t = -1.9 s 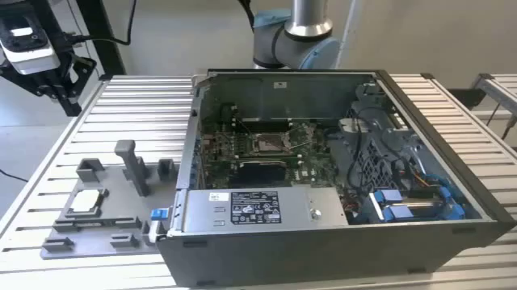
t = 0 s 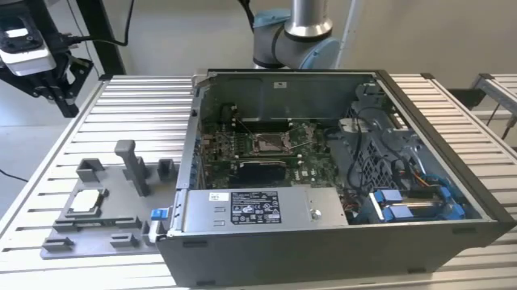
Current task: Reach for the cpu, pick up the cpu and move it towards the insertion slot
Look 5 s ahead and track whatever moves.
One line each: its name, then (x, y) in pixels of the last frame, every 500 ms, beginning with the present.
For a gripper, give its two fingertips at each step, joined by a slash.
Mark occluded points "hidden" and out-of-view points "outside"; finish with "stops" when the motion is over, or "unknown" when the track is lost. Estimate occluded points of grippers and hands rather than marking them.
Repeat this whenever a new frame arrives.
gripper: (71, 110)/(71, 110) (63, 113)/(63, 113) (58, 115)/(58, 115) (55, 118)/(55, 118) (51, 120)/(51, 120) (51, 120)/(51, 120) (77, 114)/(16, 114) (77, 114)/(16, 114) (78, 114)/(16, 114) (78, 116)/(18, 116) (79, 119)/(19, 119)

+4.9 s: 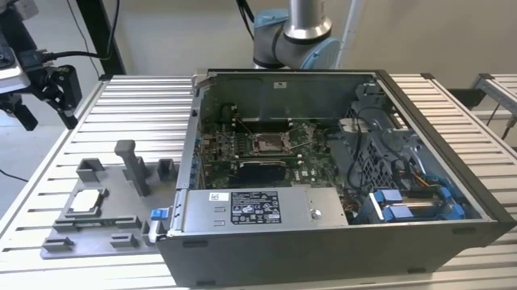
gripper: (79, 119)/(19, 119) (80, 123)/(20, 123) (81, 127)/(21, 127) (82, 131)/(24, 131) (84, 135)/(26, 135) (86, 138)/(29, 138) (88, 142)/(31, 142) (89, 145)/(34, 145) (91, 148)/(36, 149) (92, 151)/(38, 152) (94, 154)/(40, 155)

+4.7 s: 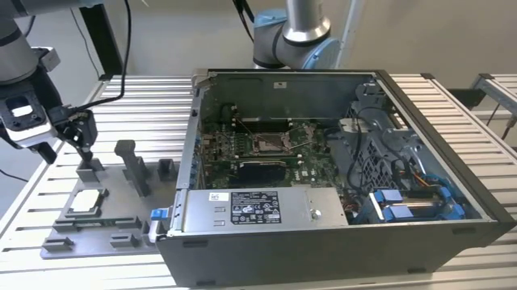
gripper: (93, 152)/(39, 153) (94, 155)/(41, 156) (96, 158)/(43, 159) (97, 162)/(45, 163) (97, 166)/(46, 167) (98, 169)/(47, 170) (99, 173)/(48, 174) (99, 176)/(48, 178) (99, 179)/(49, 181) stops

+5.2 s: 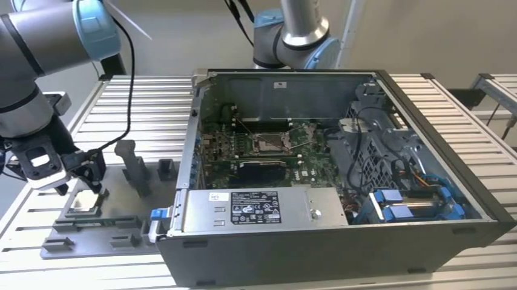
gripper: (100, 184)/(50, 185) (100, 186)/(51, 188) (100, 189)/(51, 191) (100, 190)/(51, 192) (101, 191)/(52, 193) stops

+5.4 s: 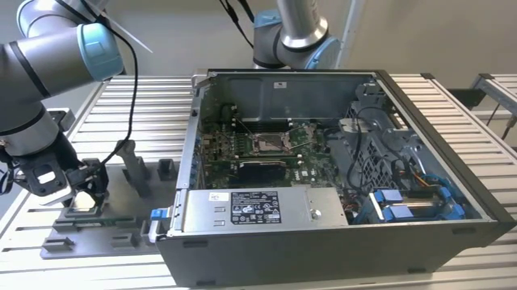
square silver CPU: (85, 201) (84, 200) (84, 199) (83, 199) (83, 198) (81, 197) (79, 194) (77, 192) (76, 189) (73, 186) (71, 183)
gripper: (102, 194)/(54, 197) (81, 199)/(81, 199) (81, 199)/(81, 199) (81, 199)/(81, 199) (80, 197)/(80, 197) (79, 196)/(79, 196) (77, 193)/(77, 193) (75, 191)/(75, 191) (74, 189)/(74, 189) (72, 186)/(72, 186) (70, 183)/(70, 183)

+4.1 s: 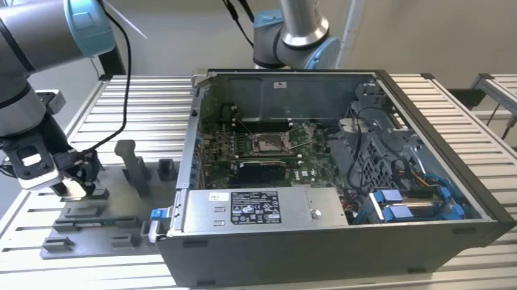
square silver CPU: (75, 188) (73, 185) (71, 182) (68, 179) (67, 177) (65, 175) (63, 173) (62, 171) (61, 170) stops
gripper: (73, 188)/(73, 188) (72, 185)/(72, 185) (70, 182)/(70, 182) (68, 180)/(68, 180) (66, 177)/(66, 177) (65, 175)/(65, 175) (64, 174)/(64, 174) (62, 172)/(62, 172) (62, 171)/(62, 171) stops

